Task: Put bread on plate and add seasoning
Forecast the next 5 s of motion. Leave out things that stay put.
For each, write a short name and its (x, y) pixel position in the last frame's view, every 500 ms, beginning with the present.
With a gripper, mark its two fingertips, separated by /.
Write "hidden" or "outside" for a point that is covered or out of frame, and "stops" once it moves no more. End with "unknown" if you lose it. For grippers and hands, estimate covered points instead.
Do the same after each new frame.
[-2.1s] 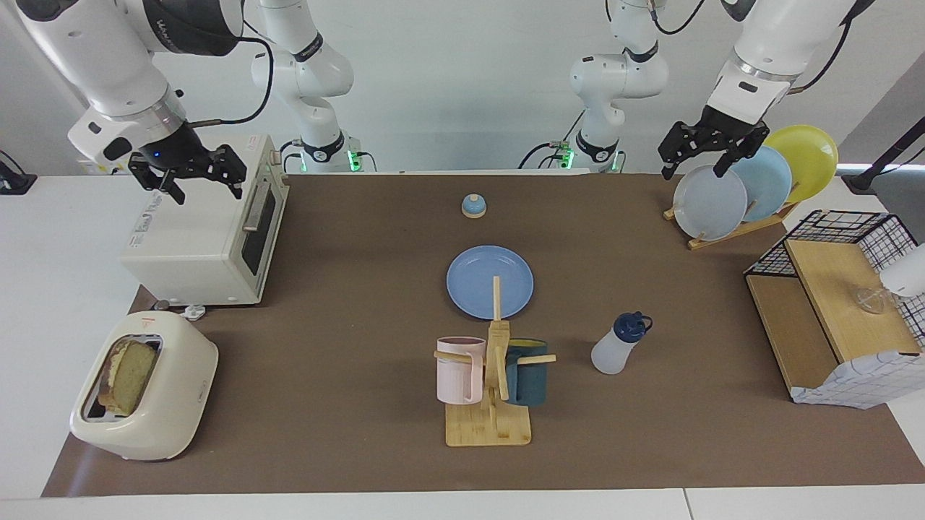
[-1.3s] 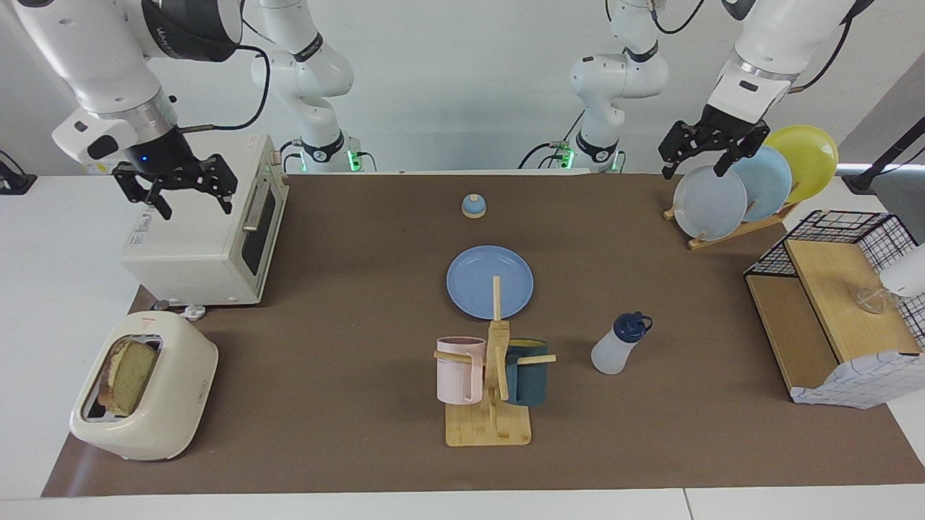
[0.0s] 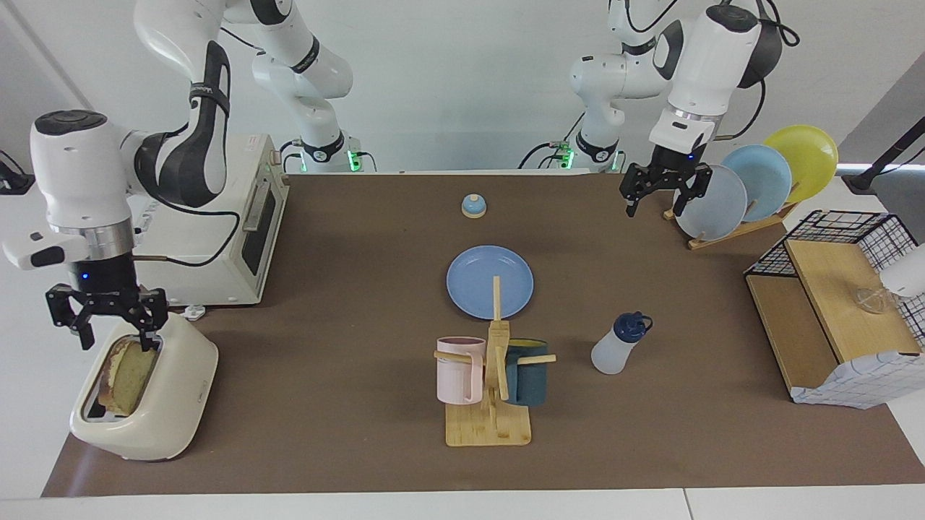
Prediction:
slice of bread: (129, 378) (123, 380) (120, 379) (125, 370) (164, 338) (310, 293) (410, 270) (473, 259) (504, 257) stops
robot's left gripper: (632, 215)/(675, 214) (597, 245)/(639, 247) (583, 272)/(623, 276) (580, 288)/(619, 292) (578, 294)/(616, 298) (589, 312)/(629, 316) (594, 322)/(635, 325) (606, 338)/(648, 339) (596, 343)/(638, 344) (598, 353)/(638, 353) (604, 358)/(633, 358)
robot's right gripper: (89, 348)/(145, 350) (92, 358)/(113, 359) (100, 359)/(101, 359) (96, 348)/(97, 348) (158, 314)/(160, 314) (301, 272)/(303, 272) (399, 247)/(401, 247) (474, 235)/(476, 235) (497, 238)/(498, 238) stops

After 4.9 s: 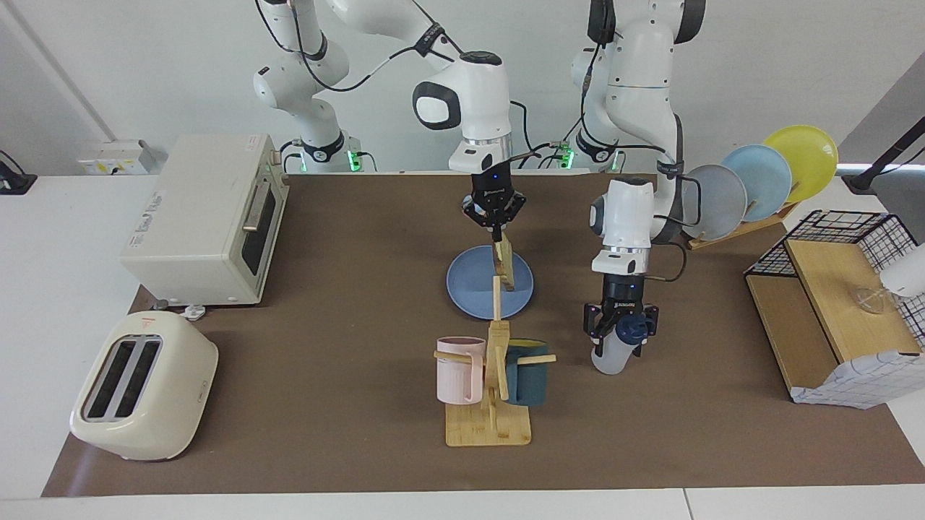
slice of bread: (503, 261) (504, 266) (507, 269) (503, 271) (492, 271) (481, 270) (476, 274) stops
seasoning bottle with blue cap: (619, 344) (620, 347) (631, 351) (651, 351) (658, 330) (664, 308) (660, 277) (653, 253) (643, 234) (622, 220) (606, 208)
robot's left gripper: (601, 356)/(637, 356) (608, 360)/(630, 359) (620, 366)/(640, 365) (638, 366)/(658, 365) (645, 356)/(666, 356) (647, 319)/(671, 323) (645, 284)/(668, 290) (640, 258)/(660, 268) (634, 238)/(650, 252) (615, 222)/(627, 238) (599, 211)/(608, 227)
robot's right gripper: (497, 241)/(499, 241) (498, 244)/(499, 244) (498, 247)/(499, 247) (491, 248)/(492, 248) (474, 255)/(475, 255) (457, 258)/(458, 258) (439, 257)/(469, 252) (437, 253)/(477, 246) (443, 242)/(486, 236) (444, 233)/(487, 226) (456, 201)/(499, 189)

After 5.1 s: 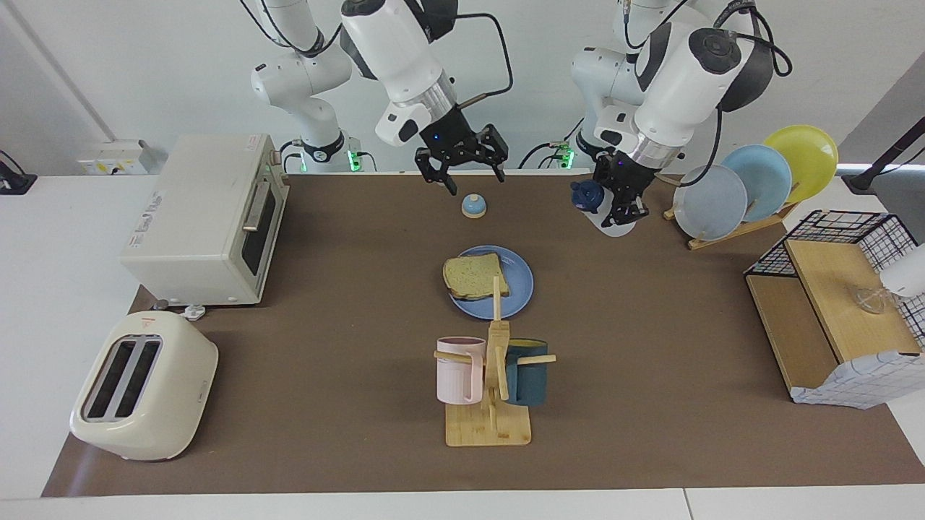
seasoning bottle with blue cap: (604, 207) (593, 199) (589, 197) (588, 196) stops
robot's left gripper: (598, 209)/(607, 225) (586, 200)/(594, 216) (582, 199)/(589, 215) (581, 197)/(588, 214) stops
robot's right gripper: (457, 192)/(501, 180) (477, 170)/(525, 152) (525, 176)/(566, 158) (538, 177)/(570, 163) (542, 180)/(566, 169) (547, 180)/(561, 174) (552, 178)/(553, 178) (553, 178)/(554, 178) (545, 180)/(563, 173) (551, 175)/(564, 170) (553, 173)/(561, 170)

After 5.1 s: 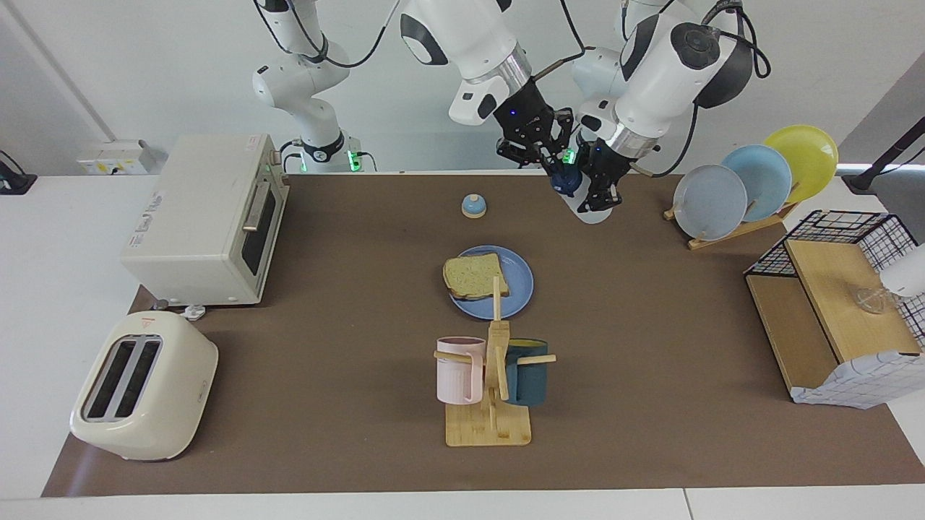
robot's right gripper: (553, 174)/(561, 170) (551, 173)/(567, 166) (553, 172)/(560, 169) (554, 172)/(561, 169) (556, 171)/(563, 169) (563, 175)/(569, 174) (567, 180)/(573, 179) (561, 193)/(567, 192) (496, 213)/(534, 204) (376, 243)/(422, 239) (282, 228)/(332, 231)

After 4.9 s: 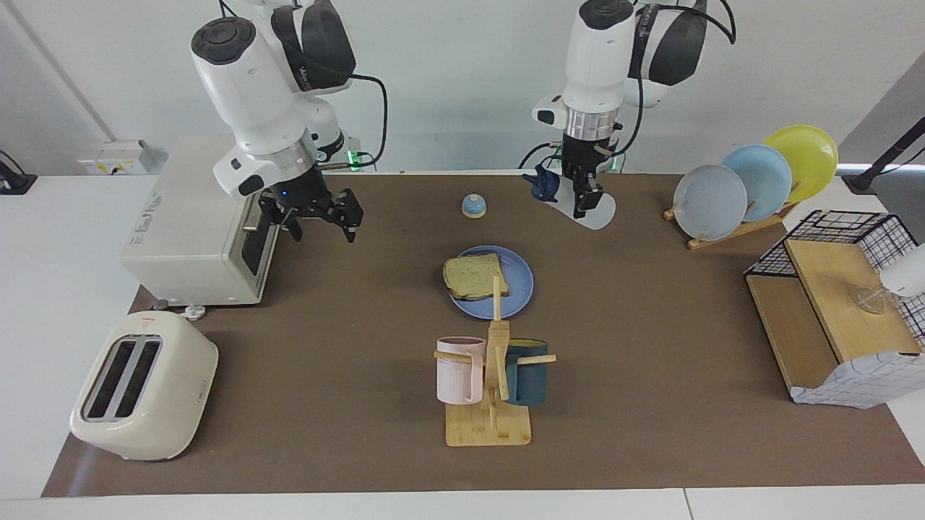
seasoning bottle with blue cap: (574, 198) (568, 189) (548, 186) (528, 190) (520, 200) (512, 213) (524, 228) (571, 254) (531, 239) (505, 218) (583, 263)
robot's left gripper: (573, 203)/(580, 217) (574, 196)/(578, 207) (561, 192)/(562, 200) (546, 195)/(543, 203) (534, 205)/(528, 213) (524, 222)/(515, 230) (539, 228)/(532, 236) (590, 255)/(586, 264) (547, 240)/(540, 248) (519, 221)/(511, 227) (598, 261)/(594, 271)
robot's right gripper: (302, 239)/(351, 240) (247, 199)/(300, 204) (216, 190)/(268, 194) (207, 197)/(259, 201) (203, 194)/(254, 198) (201, 194)/(252, 199) (200, 194)/(251, 198) (198, 196)/(250, 199) stops

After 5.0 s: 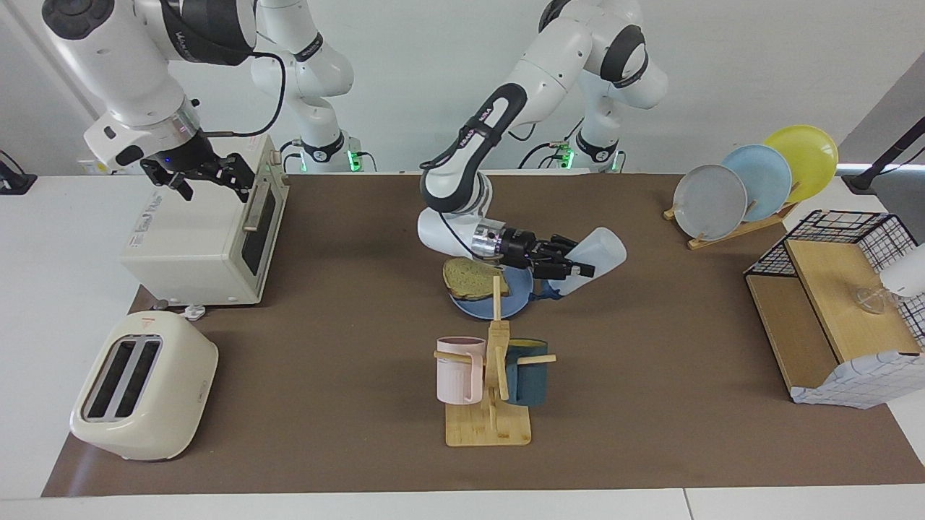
seasoning bottle with blue cap: (584, 263) (558, 259) (528, 230) (551, 211) (591, 200) (646, 223) (679, 251) (674, 279) (653, 301) (638, 307) (625, 317)
robot's left gripper: (599, 261)/(595, 271) (577, 260)/(571, 270) (541, 237)/(536, 246) (560, 215)/(557, 222) (605, 199)/(609, 206) (657, 228)/(672, 235) (674, 257)/(696, 266) (663, 285)/(687, 292) (639, 314)/(662, 316) (626, 323)/(646, 325) (612, 333)/(630, 335)

